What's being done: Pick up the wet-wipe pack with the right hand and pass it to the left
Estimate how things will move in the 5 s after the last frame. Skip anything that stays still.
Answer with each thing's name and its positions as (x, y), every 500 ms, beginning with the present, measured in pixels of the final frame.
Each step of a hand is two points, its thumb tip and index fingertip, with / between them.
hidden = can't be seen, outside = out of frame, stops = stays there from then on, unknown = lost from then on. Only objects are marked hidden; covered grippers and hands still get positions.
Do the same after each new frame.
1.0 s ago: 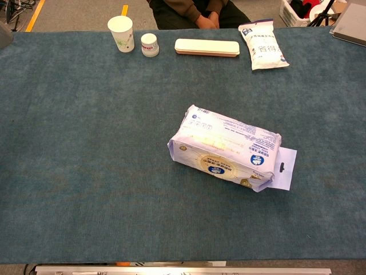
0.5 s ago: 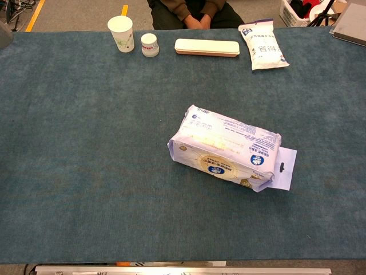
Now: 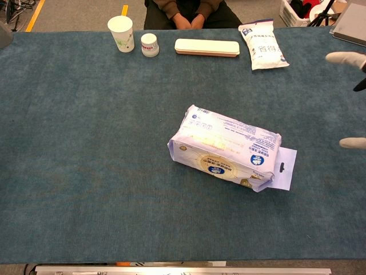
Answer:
lavender wet-wipe pack: (226, 148) (226, 148) (226, 148) (224, 136) (224, 138) (221, 133) (213, 113) (196, 84) (153, 79) (116, 81) (99, 81)
left robot hand: outside outside outside outside outside outside outside (4, 102)/(18, 35) (22, 97)/(44, 25) (35, 93)/(59, 20) (47, 95)/(70, 28)
right robot hand: (340, 143)/(326, 57) (282, 162)/(258, 88) (257, 176)/(236, 108) (255, 150)/(235, 84) (257, 152)/(239, 92) (247, 144)/(232, 104) (240, 120)/(224, 84) (226, 85)/(208, 44) (186, 76)/(165, 36) (151, 79)/(133, 39) (134, 79)/(119, 39)

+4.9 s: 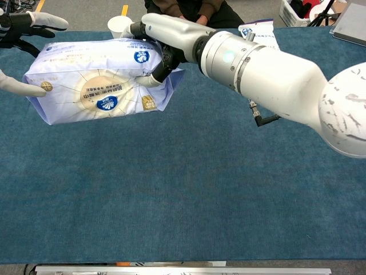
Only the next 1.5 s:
lavender wet-wipe pack: (99, 81) (100, 82) (95, 80) (88, 80)
left robot hand: (45, 93)/(68, 25) (55, 103)/(78, 41) (55, 93)/(70, 46) (49, 92)/(61, 45)
right robot hand: (136, 80)/(121, 39) (128, 78)/(113, 38) (128, 79)/(112, 38) (148, 86)/(122, 17)

